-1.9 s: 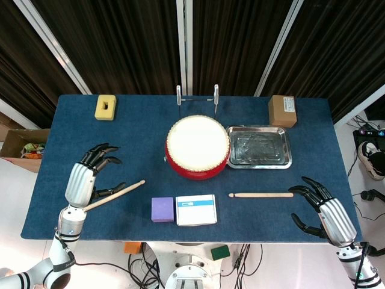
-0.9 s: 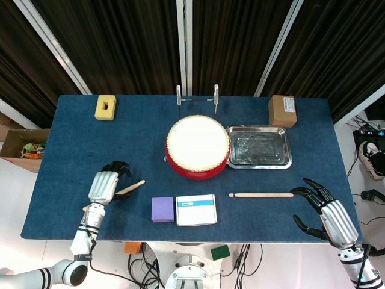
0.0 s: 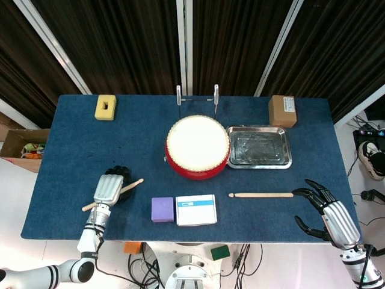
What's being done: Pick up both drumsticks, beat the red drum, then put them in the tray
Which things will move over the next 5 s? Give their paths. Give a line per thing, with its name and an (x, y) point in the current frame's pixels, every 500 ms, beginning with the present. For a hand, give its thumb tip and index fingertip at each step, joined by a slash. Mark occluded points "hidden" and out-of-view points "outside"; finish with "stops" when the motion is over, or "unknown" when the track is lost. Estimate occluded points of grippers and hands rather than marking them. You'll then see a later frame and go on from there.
wooden drumstick: (112, 194) (111, 187) (112, 177) (100, 170) (90, 170) (78, 171) (77, 174) (78, 176) (73, 179) (74, 177) (81, 179)
left robot hand: (131, 190)/(131, 181) (128, 188)/(129, 181) (120, 182)/(122, 173) (103, 170)/(112, 166) (94, 165)/(103, 166) (88, 167)/(92, 170) (92, 171)/(89, 176) (98, 177)/(90, 182) (102, 181)/(90, 187) (99, 178)/(89, 186) (94, 181)/(88, 182)

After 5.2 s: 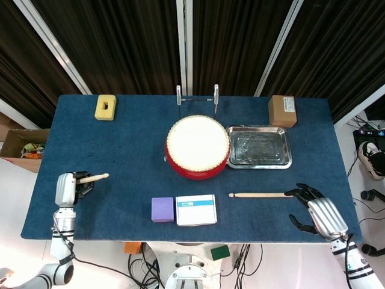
wooden drumstick: (84, 180) (85, 180) (90, 182) (92, 182) (90, 183) (92, 183) (92, 184) (90, 186) (90, 187) (91, 185) (100, 175)
wooden drumstick: (261, 195) (261, 195) (260, 193) (260, 194) (260, 191) (267, 185) (271, 182) (271, 183) (266, 186) (265, 184) (262, 188)
left robot hand: (93, 183)/(88, 181) (93, 181)/(89, 182) (98, 182)/(94, 184) (100, 182)/(95, 184) (98, 182)/(94, 184) (99, 183)/(95, 184) (99, 183)/(95, 185) (98, 185)/(94, 187) (99, 186)/(94, 188) (99, 185)/(95, 187) (107, 175)/(103, 176)
right robot hand: (290, 215)/(285, 194) (266, 201)/(260, 185) (250, 198)/(244, 184) (250, 200)/(244, 188) (253, 196)/(249, 187) (269, 185)/(260, 174) (274, 179)/(263, 169) (263, 187)/(254, 178) (246, 204)/(247, 195) (248, 200)/(250, 194) (255, 196)/(257, 190)

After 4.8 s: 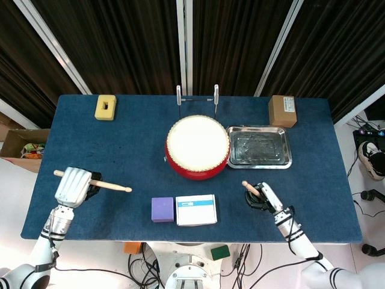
wooden drumstick: (93, 182) (112, 164) (138, 144) (149, 141) (148, 137) (148, 142) (145, 136) (145, 135) (148, 142) (131, 136) (117, 140)
wooden drumstick: (255, 192) (268, 178) (263, 144) (243, 133) (244, 135) (241, 132) (241, 137) (242, 138) (243, 133) (251, 134) (280, 140)
left robot hand: (100, 181)/(96, 183) (118, 165)/(115, 166) (144, 146)/(141, 145) (153, 144)/(151, 142) (153, 140)/(150, 138) (152, 144)/(150, 143) (151, 139)/(148, 138) (150, 138)/(147, 137) (153, 145)/(150, 143) (138, 138)/(135, 137) (124, 142)/(120, 140)
right robot hand: (248, 200)/(250, 194) (261, 184)/(264, 179) (257, 150)/(259, 144) (237, 138)/(238, 133) (238, 140)/(239, 135) (235, 137)/(236, 132) (235, 141)/(237, 136) (236, 142)/(237, 137) (239, 138)/(240, 133) (247, 139)/(248, 134) (276, 145)/(277, 140)

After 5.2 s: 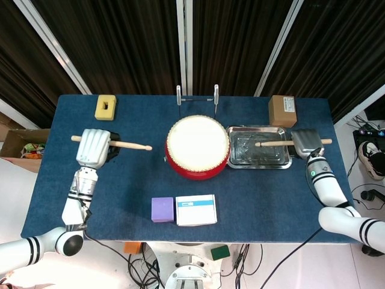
wooden drumstick: (111, 143) (108, 143) (106, 143) (123, 146) (144, 142) (154, 139) (159, 138) (161, 138) stops
wooden drumstick: (294, 143) (280, 149) (270, 155) stops
left robot hand: (119, 144)/(115, 143) (116, 144)/(112, 143) (115, 145)/(111, 144) (131, 148)/(127, 147) (150, 145)/(148, 143) (159, 142)/(157, 139) (164, 141)/(162, 138) (166, 141)/(165, 138) (168, 142)/(166, 139) stops
right robot hand: (289, 148)/(291, 143) (277, 153)/(276, 140) (271, 157)/(265, 130) (268, 159)/(263, 128) (240, 160)/(235, 132) (206, 154)/(201, 133) (194, 148)/(190, 134) (188, 148)/(185, 135) (185, 147)/(183, 137) stops

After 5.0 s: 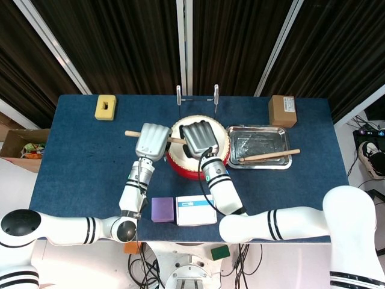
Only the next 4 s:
wooden drumstick: (163, 138) (166, 137) (180, 134) (225, 135) (280, 146) (278, 149) (271, 143) (269, 149) (269, 149)
left robot hand: (169, 143)/(168, 138) (165, 148)/(169, 124) (158, 147)/(161, 118) (136, 138)/(136, 108) (114, 136)/(108, 103) (105, 139)/(96, 104) (92, 142)/(80, 107) (76, 157)/(67, 122) (51, 193)/(42, 158)
right robot hand: (184, 146)/(183, 138) (187, 144)/(186, 136) (200, 143)/(199, 135) (245, 145)/(244, 137) (297, 155)/(297, 147) (291, 156)/(291, 145) (285, 150)/(283, 127) (296, 155)/(296, 127) (344, 184)/(353, 150)

